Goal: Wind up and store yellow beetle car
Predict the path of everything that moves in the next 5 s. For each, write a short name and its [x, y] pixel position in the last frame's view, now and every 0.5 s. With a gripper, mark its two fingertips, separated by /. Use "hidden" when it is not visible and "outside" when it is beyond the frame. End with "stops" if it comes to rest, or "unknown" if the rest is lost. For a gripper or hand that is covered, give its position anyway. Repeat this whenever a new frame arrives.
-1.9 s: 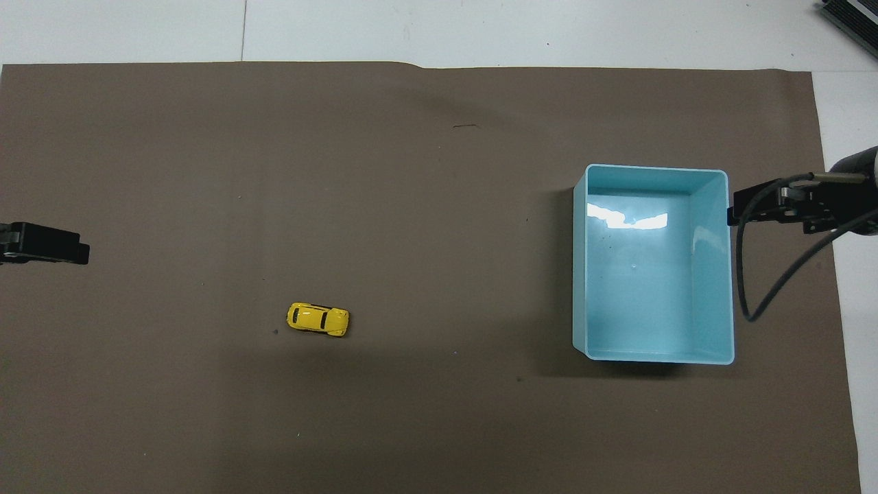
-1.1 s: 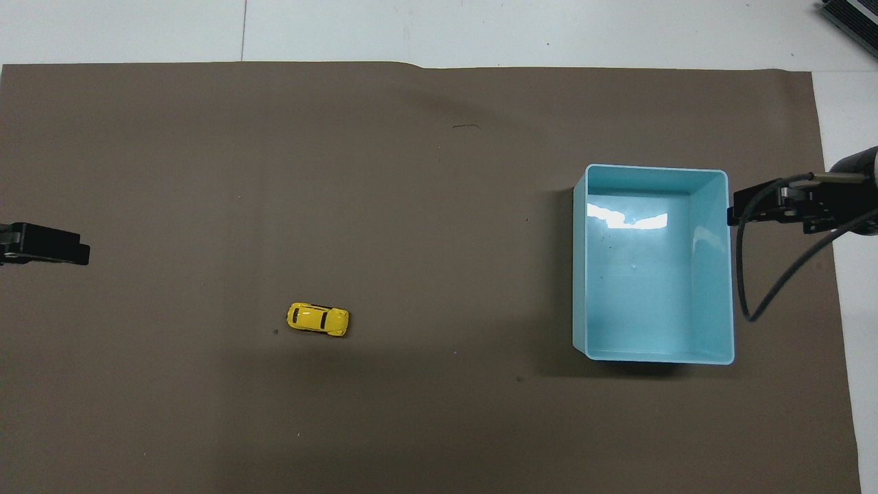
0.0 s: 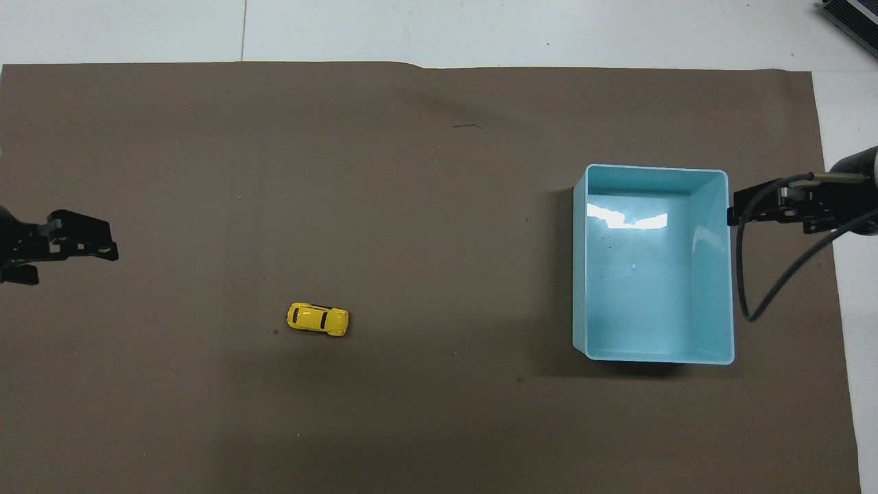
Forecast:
yellow beetle toy car: [318, 320] [318, 320] [318, 320] [318, 320] [318, 320] [318, 320] [318, 320] [318, 315] [317, 309] [306, 305] [270, 299]
robot's left gripper: [112, 250]/[37, 276] [125, 247]/[57, 286] [148, 236]/[100, 294] [175, 229]/[158, 293] [255, 254]/[246, 311] [311, 284]/[302, 336] [319, 293]/[313, 343] [320, 296]/[318, 330] [318, 294]/[320, 317] [307, 292]/[311, 314] [268, 287]/[271, 309]

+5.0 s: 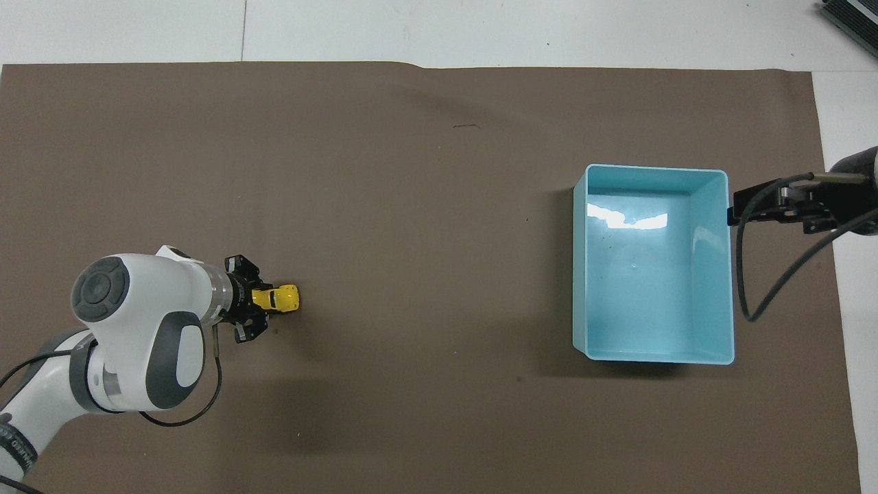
yellow beetle toy car: [269, 299] [263, 299] [321, 297] [434, 287] [520, 278] [538, 276] stops
robot's left gripper: [267, 287]/[270, 309] [260, 286]/[264, 308] [250, 267]/[255, 315] [242, 257]/[247, 308] [238, 257]/[244, 307] [224, 238]/[231, 290] [171, 199]/[183, 256] [134, 168]/[139, 233] [131, 165]/[110, 228] [141, 187]/[90, 230] [141, 214]/[75, 222]
robot's right gripper: [809, 222]/[738, 216] [809, 222]/[738, 216] [809, 222]/[738, 216] [809, 222]/[738, 216] [809, 222]/[738, 216] [810, 222]/[739, 216] [806, 208]/[737, 200] [751, 219]/[688, 200] [696, 235]/[641, 206] [645, 258]/[601, 216] [601, 267]/[566, 220]

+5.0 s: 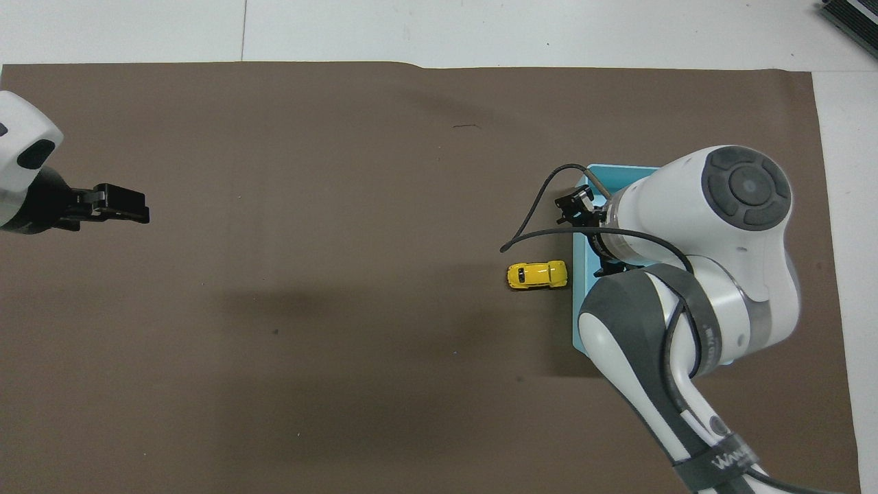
yellow beetle toy car: [538, 276] [538, 276] [538, 276] [538, 276] [534, 276] [510, 280] [506, 263] [551, 239] [606, 228] [644, 233] [674, 243]
robot's left gripper: [141, 214]/[75, 222] [113, 213]/[41, 219] [97, 231]/[21, 237] stops
robot's right gripper: [600, 267]/[566, 219] [559, 275]/[534, 225] [543, 276]/[534, 226] [544, 289]/[535, 242] [540, 282]/[536, 259] [516, 287]/[510, 265] [513, 273]/[506, 249] [557, 248]/[545, 224] [617, 231]/[600, 210] [658, 231]/[636, 215] [688, 237]/[664, 225]

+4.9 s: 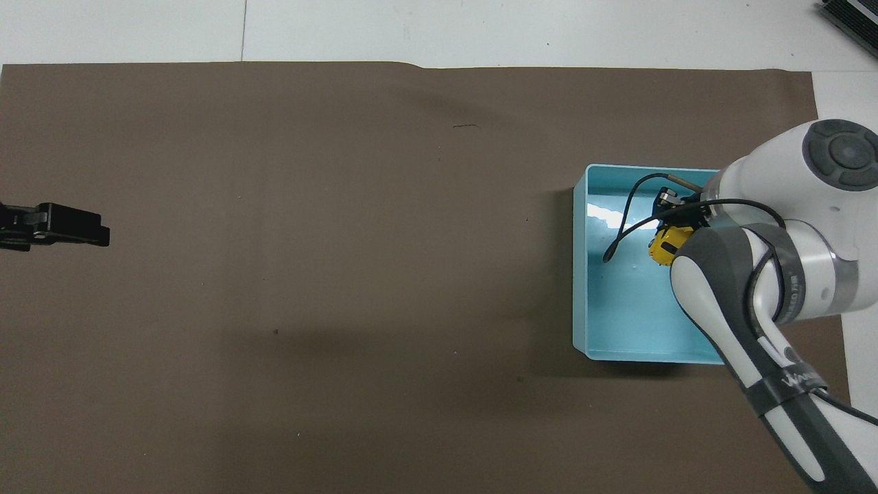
yellow beetle toy car: [675, 237] [672, 258] [663, 278] [649, 289] [642, 294] stops
robot's right gripper: [687, 233]/[663, 221] [685, 253]/[659, 247] [675, 271]/[649, 271] [660, 283]/[636, 284] [657, 287]/[620, 289] [677, 264]/[626, 267] [700, 246]/[647, 250] [705, 242]/[651, 247] [730, 224]/[672, 228] [753, 220]/[694, 223] [769, 217]/[708, 219]

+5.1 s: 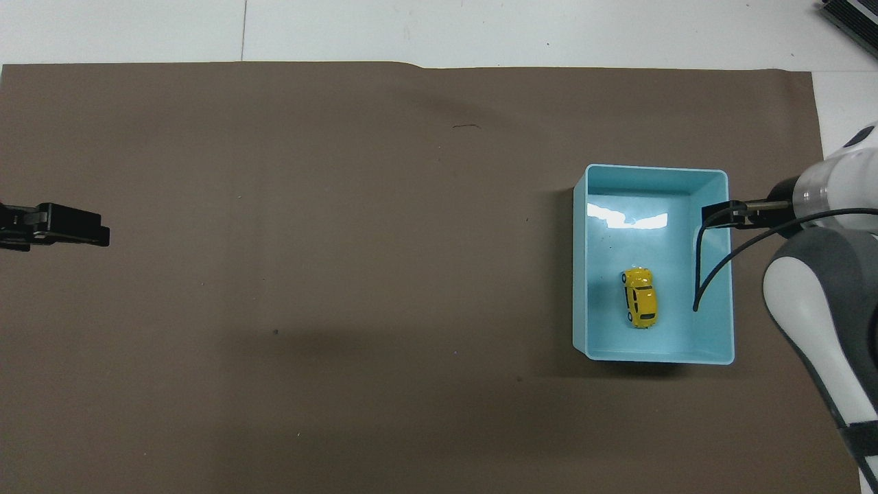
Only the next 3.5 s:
robot's right gripper: [771, 217]/[709, 219] [771, 217]/[709, 219] [771, 217]/[709, 219] [771, 217]/[709, 219] [771, 217]/[709, 218] [784, 215]/[720, 216] [826, 218]/[754, 219] [848, 225]/[772, 227]

